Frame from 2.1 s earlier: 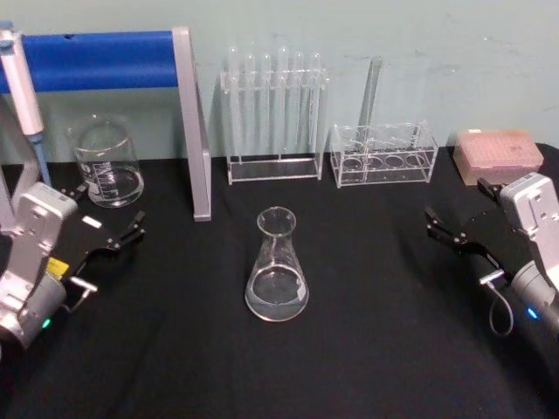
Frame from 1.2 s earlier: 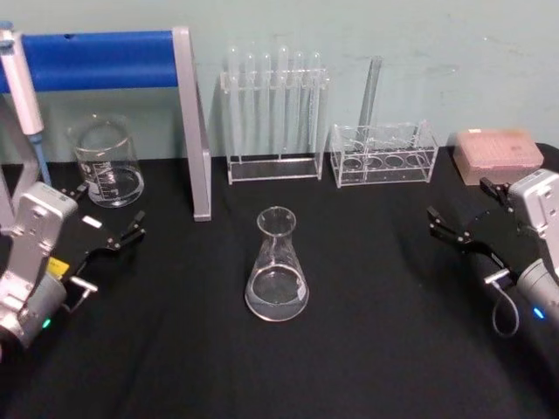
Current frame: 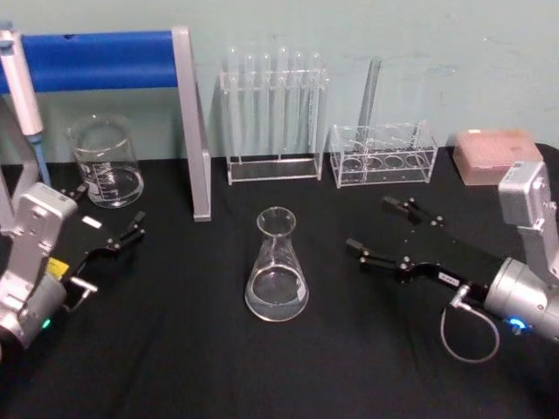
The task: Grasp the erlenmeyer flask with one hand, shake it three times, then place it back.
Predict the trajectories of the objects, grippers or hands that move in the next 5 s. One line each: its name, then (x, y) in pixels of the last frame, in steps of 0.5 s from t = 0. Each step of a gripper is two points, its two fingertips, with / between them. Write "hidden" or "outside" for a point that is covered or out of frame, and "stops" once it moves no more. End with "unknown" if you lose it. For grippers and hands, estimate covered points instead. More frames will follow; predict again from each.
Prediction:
glass erlenmeyer flask: (277, 268) (277, 268) (277, 268) (277, 268) (277, 268) (277, 268) (277, 268) (277, 268) (277, 268) (283, 242) (314, 209)
robot's right gripper: (352, 245)/(387, 205) (318, 256)/(348, 213) (289, 253)/(316, 211) (268, 254)/(294, 211) (263, 256)/(288, 214) (262, 256)/(288, 214) (263, 256)/(288, 214) (264, 252)/(285, 217) (269, 243)/(281, 224) (274, 230)/(287, 212) (303, 162)/(323, 150)

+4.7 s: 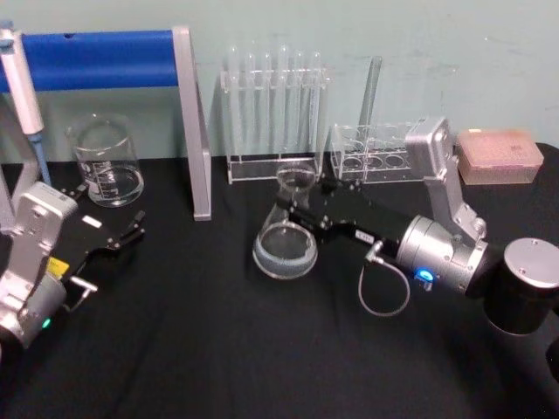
glass erlenmeyer flask: (287, 225) (332, 198) (357, 184) (314, 195) (238, 214) (275, 201) (368, 185) (358, 190) (276, 202) (309, 197) (370, 187)
robot's right gripper: (285, 196)/(300, 180) (334, 147)/(357, 138) (365, 151)/(390, 145) (321, 156)/(345, 147) (217, 189)/(239, 172) (256, 169)/(279, 156) (379, 150)/(405, 143) (386, 148)/(412, 141) (266, 169)/(288, 155) (242, 174)/(263, 158) (348, 154)/(373, 143)

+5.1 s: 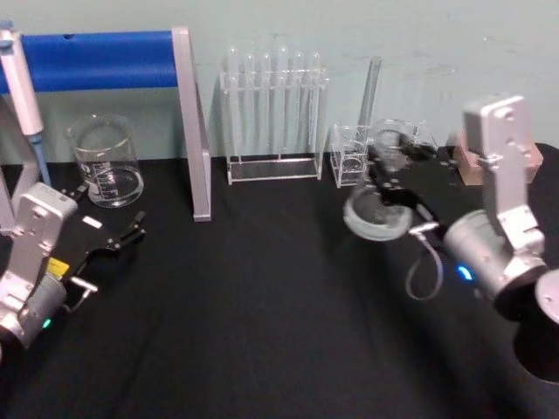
glass erlenmeyer flask: (383, 185) (342, 195) (301, 205) (341, 197) (381, 189) (395, 184) (376, 186) (294, 204) (281, 211) (283, 224) (283, 237)
robot's right gripper: (376, 153)/(402, 144) (417, 156)/(444, 149) (298, 174)/(321, 161) (244, 184)/(266, 168) (338, 157)/(362, 146) (437, 152)/(464, 146) (365, 153)/(389, 144) (274, 177)/(295, 162) (272, 182)/(293, 166) (276, 194)/(295, 179) (274, 210)/(291, 193)

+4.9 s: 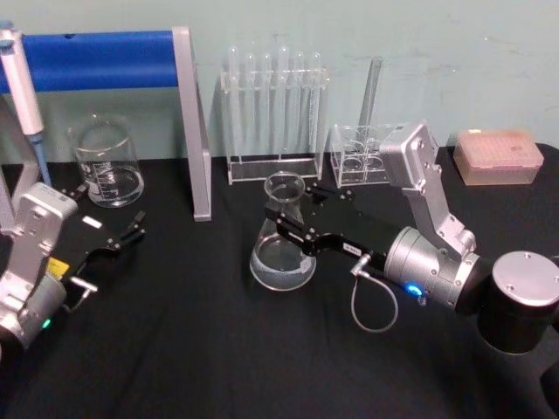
glass erlenmeyer flask: (283, 236) (282, 244) (281, 256) (280, 266) (280, 268) stops
robot's right gripper: (275, 208)/(292, 191) (274, 218)/(290, 200) (270, 235)/(285, 216) (271, 241)/(286, 222) (271, 243)/(286, 224) (271, 246)/(285, 227) (271, 248)/(285, 230) (271, 249)/(285, 230) (271, 249)/(285, 230) (270, 252)/(286, 229) (264, 261)/(294, 220)

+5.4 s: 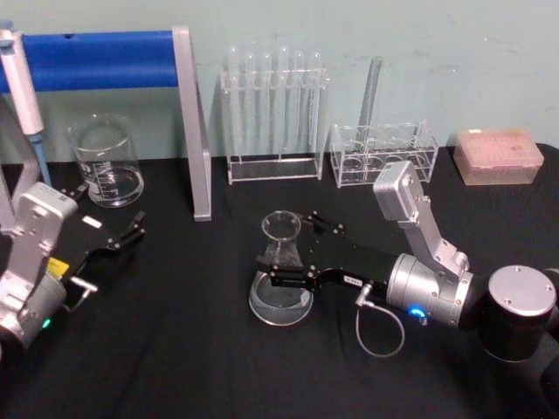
robot's right gripper: (264, 262)/(294, 220) (270, 266)/(300, 225) (299, 275)/(329, 232) (348, 210)/(390, 180) (357, 178)/(404, 158) (361, 203)/(408, 186) stops

